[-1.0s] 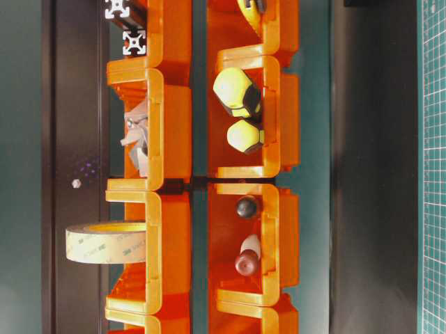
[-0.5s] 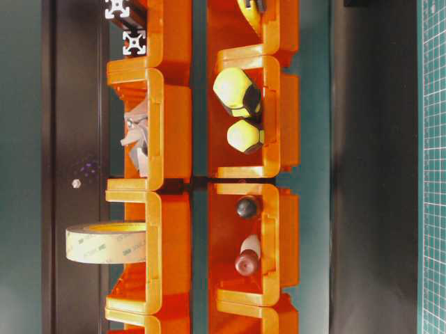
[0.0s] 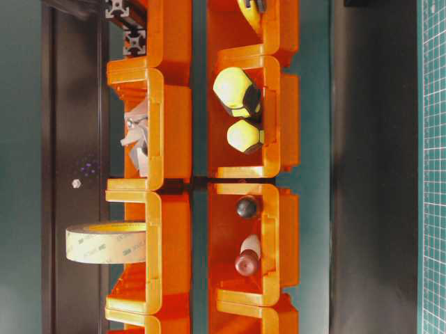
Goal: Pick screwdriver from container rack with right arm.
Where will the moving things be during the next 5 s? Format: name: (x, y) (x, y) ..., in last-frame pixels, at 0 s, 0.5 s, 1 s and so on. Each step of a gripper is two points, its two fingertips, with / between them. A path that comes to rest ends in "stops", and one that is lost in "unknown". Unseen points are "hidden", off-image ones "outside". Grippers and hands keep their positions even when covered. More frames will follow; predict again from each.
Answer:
large yellow and black screwdriver: (239, 95) (239, 95) (239, 95) (239, 95) (239, 95) (240, 93) (218, 79) (219, 38) (211, 8) (215, 14) hidden
black robot gripper: (88, 17)/(99, 10) (127, 39)/(133, 30) (127, 39)/(169, 32) (144, 66)/(224, 53) (196, 101)/(270, 88) (225, 107)/(278, 99) (205, 87)/(245, 82) (199, 44)/(245, 39) outside outside outside

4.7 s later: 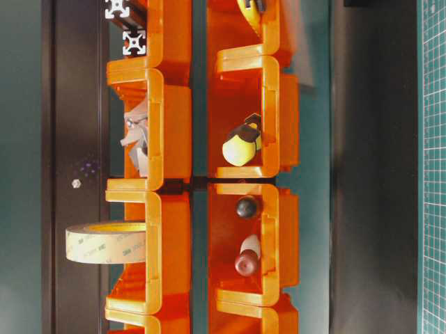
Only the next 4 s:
black robot gripper: outside outside (392, 137)/(445, 122) outside outside outside (317, 61)/(399, 43) outside outside

